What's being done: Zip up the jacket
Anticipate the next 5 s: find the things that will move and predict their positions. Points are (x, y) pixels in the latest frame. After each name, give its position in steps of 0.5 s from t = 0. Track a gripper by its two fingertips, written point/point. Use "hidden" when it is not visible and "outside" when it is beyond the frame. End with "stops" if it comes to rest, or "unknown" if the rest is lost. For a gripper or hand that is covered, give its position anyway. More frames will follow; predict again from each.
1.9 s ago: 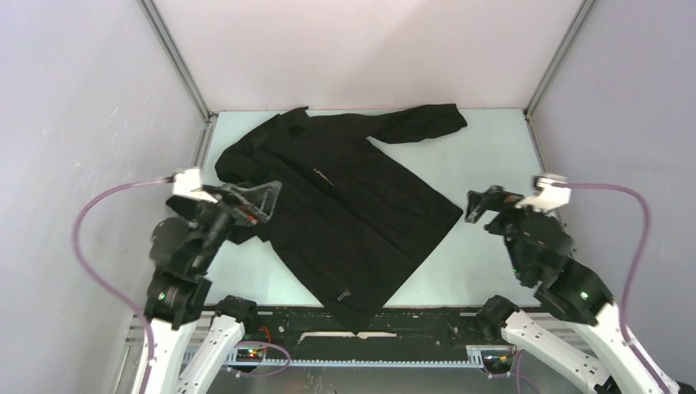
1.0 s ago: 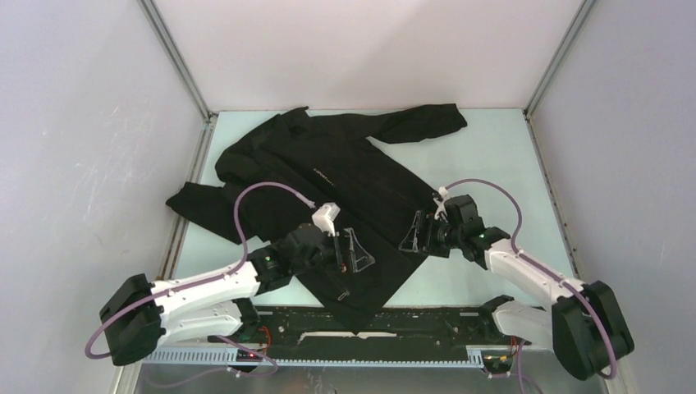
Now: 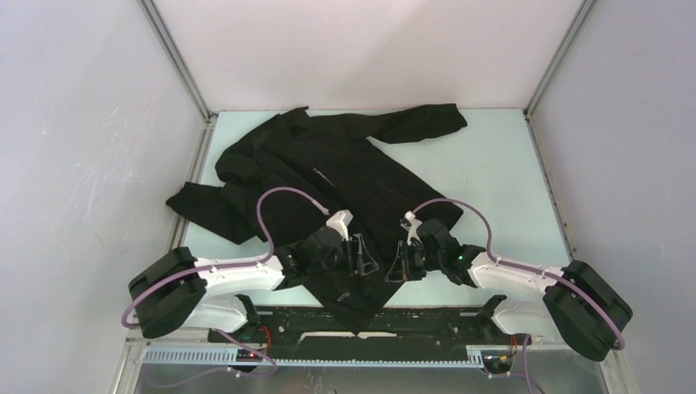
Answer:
robot's left gripper: (362, 266)/(378, 266) (379, 268)/(386, 266) (377, 268)/(377, 268) (369, 274)/(369, 274) (369, 278)/(369, 278) (366, 278)/(370, 278) (368, 271)/(371, 271) (371, 272)/(373, 272) (369, 273)/(372, 273) (369, 271)/(372, 271) (369, 267)/(376, 268)
robot's right gripper: (386, 278)/(386, 278) (391, 271)/(391, 271) (395, 270)/(408, 271) (403, 269)/(419, 268) (405, 261)/(416, 259) (411, 254)/(411, 254) (401, 261)/(411, 258) (394, 260)/(406, 254) (402, 255)/(403, 255) (409, 251)/(410, 251) (403, 252)/(403, 252)

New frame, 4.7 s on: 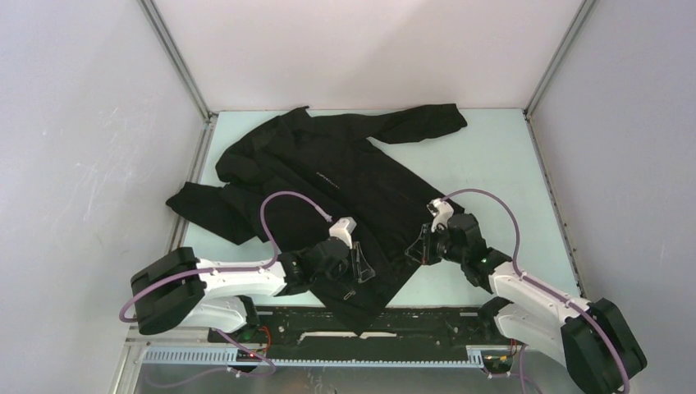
robot's left gripper: (368, 272)/(374, 272) (381, 255)/(387, 256) (403, 251)/(405, 251) (397, 245)/(403, 243) (400, 243)/(405, 240) (407, 235)/(407, 235) (409, 231)/(409, 231) (406, 230)/(406, 230) (404, 233)/(404, 233) stops
robot's right gripper: (406, 251)/(406, 251) (403, 253)/(403, 253) (403, 253)/(403, 253) (404, 253)/(404, 253) (405, 254)/(405, 254) (408, 257)/(419, 257) (403, 254)/(417, 251) (404, 245)/(415, 246) (404, 249)/(415, 248) (404, 257)/(416, 256) (407, 249)/(416, 249)

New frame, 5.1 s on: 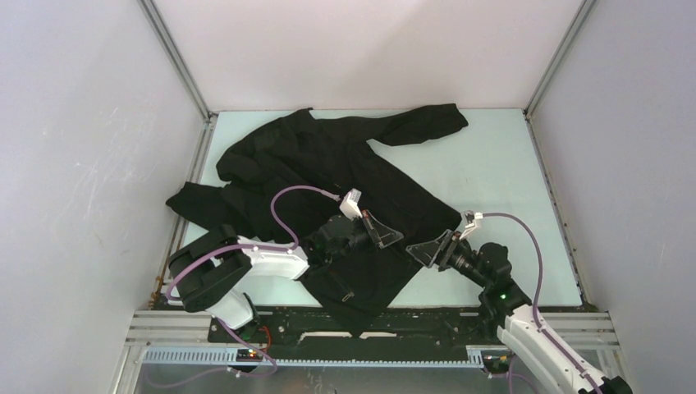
robot's left gripper: (402, 236)/(402, 236) (402, 236)/(402, 236) (402, 235)/(402, 235) (402, 234)/(402, 234) (402, 235)/(402, 235) (384, 251)/(400, 250) (387, 259)/(401, 250) (389, 264)/(402, 252) (392, 263)/(403, 251) (392, 264)/(397, 258) (387, 257)/(387, 257)
robot's right gripper: (407, 248)/(415, 248) (401, 255)/(413, 251) (400, 256)/(412, 254) (408, 248)/(414, 247) (412, 247)/(413, 247) (423, 245)/(423, 245) (433, 237)/(433, 237) (438, 234)/(438, 234) stops

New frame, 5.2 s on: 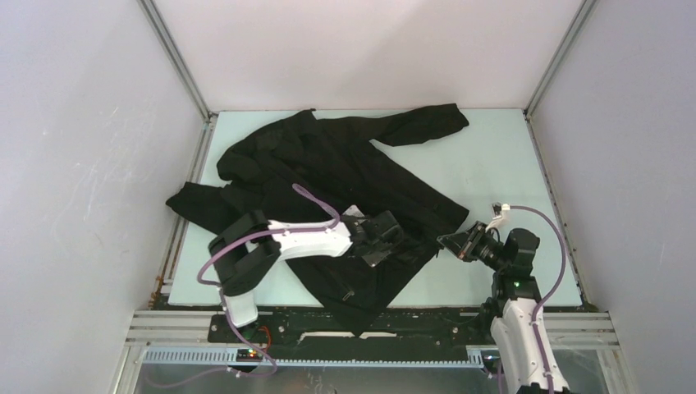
robot's left gripper: (385, 255)/(385, 255) (398, 253)/(398, 253) (396, 241)/(396, 241) (394, 236)/(394, 236) (392, 233)/(392, 233) (391, 233)/(391, 233) (390, 232)/(390, 232) (383, 265)/(386, 266) (366, 270)/(378, 283) (378, 233)/(383, 255) (395, 261)/(392, 279)
robot's right gripper: (439, 237)/(439, 237) (427, 245)/(427, 245) (427, 236)/(427, 237) (424, 233)/(424, 233) (419, 233)/(419, 233) (415, 235)/(415, 236) (414, 236)/(414, 236) (423, 246)/(423, 246) stops

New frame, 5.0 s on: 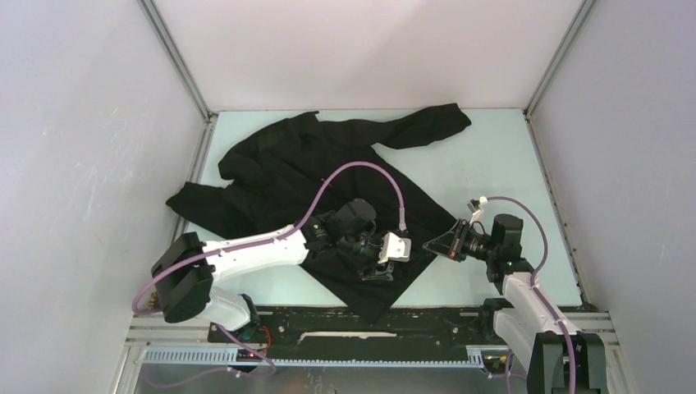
robot's left gripper: (395, 261)/(392, 279) (396, 259)/(395, 267) (395, 270)/(395, 272) (396, 257)/(396, 257) (399, 258)/(399, 258) (400, 257)/(400, 257) (398, 258)/(398, 258) (398, 263)/(398, 263) (398, 261)/(398, 261) (397, 260)/(397, 260) (396, 254)/(396, 254)
robot's right gripper: (424, 244)/(424, 245) (424, 244)/(424, 244) (422, 244)/(422, 244) (410, 239)/(410, 239) (411, 229)/(411, 229) (406, 236)/(406, 236) (405, 241)/(405, 241) (405, 243)/(404, 243) (402, 246)/(402, 246) (399, 248)/(399, 248) (397, 243)/(397, 243)

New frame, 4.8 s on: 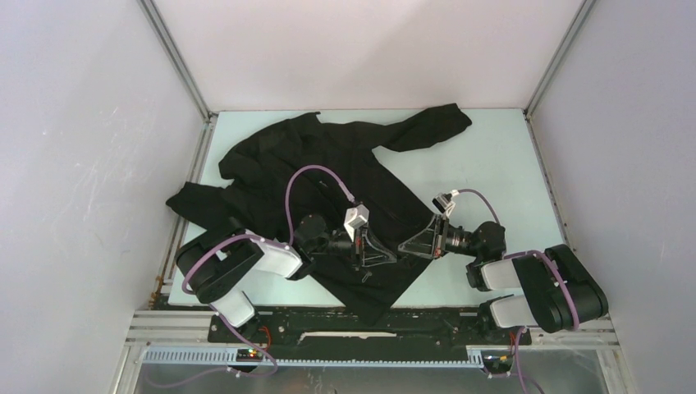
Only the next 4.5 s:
robot's left gripper: (397, 258)/(397, 258) (394, 251)/(394, 251) (395, 251)/(395, 251) (395, 252)/(395, 252) (400, 251)/(400, 251) (400, 251)/(400, 251) (400, 252)/(400, 252) (399, 253)/(399, 253) (400, 252)/(400, 252) (384, 236)/(387, 245)
robot's right gripper: (398, 246)/(398, 246) (396, 240)/(396, 240) (390, 239)/(390, 239) (391, 240)/(391, 242) (401, 244)/(401, 249) (407, 253)/(410, 250) (406, 257)/(409, 254) (402, 261)/(405, 258) stops

